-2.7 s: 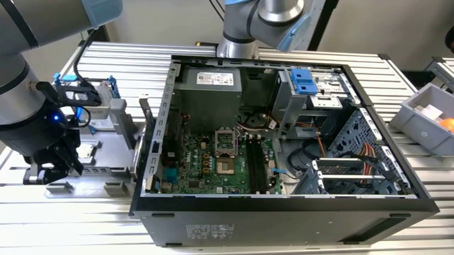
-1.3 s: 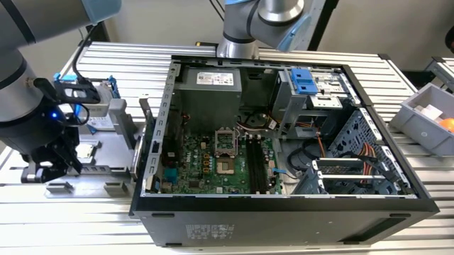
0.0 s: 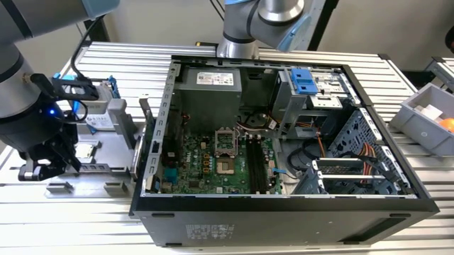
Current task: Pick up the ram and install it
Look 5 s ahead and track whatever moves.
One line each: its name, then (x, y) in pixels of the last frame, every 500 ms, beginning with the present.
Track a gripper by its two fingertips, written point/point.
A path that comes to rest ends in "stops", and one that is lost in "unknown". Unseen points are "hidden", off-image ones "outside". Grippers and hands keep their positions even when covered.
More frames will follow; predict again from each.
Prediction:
RAM stick: (72, 169) (71, 168) (71, 167) (70, 167) (70, 166) (69, 166) (69, 165) (68, 164) (68, 163) stops
gripper: (73, 168)/(73, 168) (73, 167)/(73, 167) (72, 167)/(72, 167) (72, 166)/(72, 166) (72, 166)/(72, 166) (71, 165)/(71, 165) (71, 165)/(71, 165) (70, 164)/(70, 164) (69, 163)/(69, 163) stops

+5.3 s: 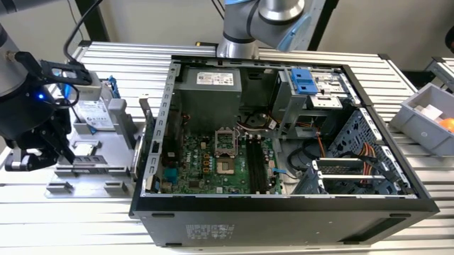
RAM stick: (66, 160) (65, 159) (64, 158) (63, 157) (63, 155) (62, 154) (61, 152) (60, 151) (59, 150) stops
gripper: (67, 160)/(67, 160) (66, 159)/(66, 159) (65, 158)/(65, 158) (64, 156)/(64, 156) (63, 155)/(63, 155) (62, 154)/(62, 154) (61, 153)/(61, 153) (60, 151)/(60, 151) (59, 150)/(59, 150) stops

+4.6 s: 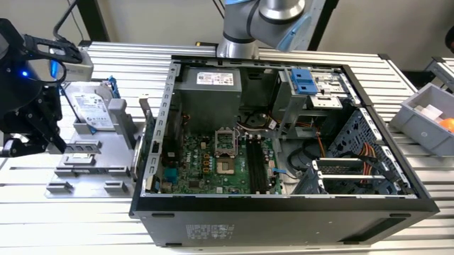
RAM stick: (58, 148) (58, 147) (57, 147) (57, 146) (55, 144) (54, 143) (53, 141) (52, 140) (51, 138) (49, 136) (48, 135)
gripper: (58, 149)/(58, 149) (58, 148)/(58, 148) (57, 147)/(57, 147) (56, 146)/(56, 146) (56, 145)/(56, 145) (55, 143)/(55, 143) (53, 142)/(53, 142) (52, 140)/(52, 140) (51, 139)/(51, 139) (50, 137)/(50, 137) (48, 135)/(48, 135)

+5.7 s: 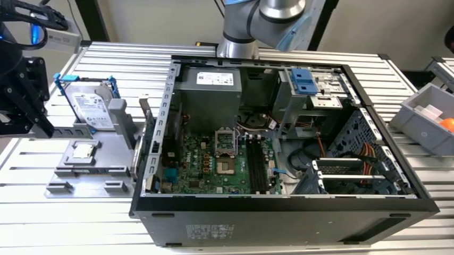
RAM stick: (46, 132) (44, 130) (42, 127) (40, 125) (38, 123) (37, 122) (36, 121) (37, 121) (41, 121) (45, 121) (48, 121)
gripper: (46, 133)/(46, 133) (45, 130)/(45, 130) (43, 128)/(43, 128) (40, 125)/(40, 125) (39, 123)/(39, 123) (37, 121)/(37, 121) (37, 120)/(37, 120) (38, 120)/(38, 120) (43, 120)/(43, 120) (46, 121)/(46, 121) (51, 121)/(51, 121)

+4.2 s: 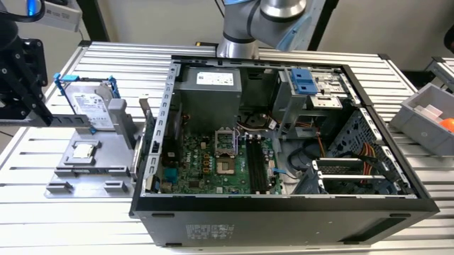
RAM stick: (43, 121) (47, 121) (49, 120) (50, 119) (53, 119) (55, 119) (57, 119) (60, 119) (62, 119) (65, 119) (68, 119)
gripper: (44, 120)/(44, 120) (48, 121)/(48, 121) (52, 121)/(52, 121) (52, 118)/(52, 118) (53, 118)/(53, 118) (56, 118)/(56, 118) (60, 118)/(60, 118) (62, 118)/(62, 118) (65, 119)/(65, 119) (68, 119)/(68, 119) (71, 119)/(71, 119)

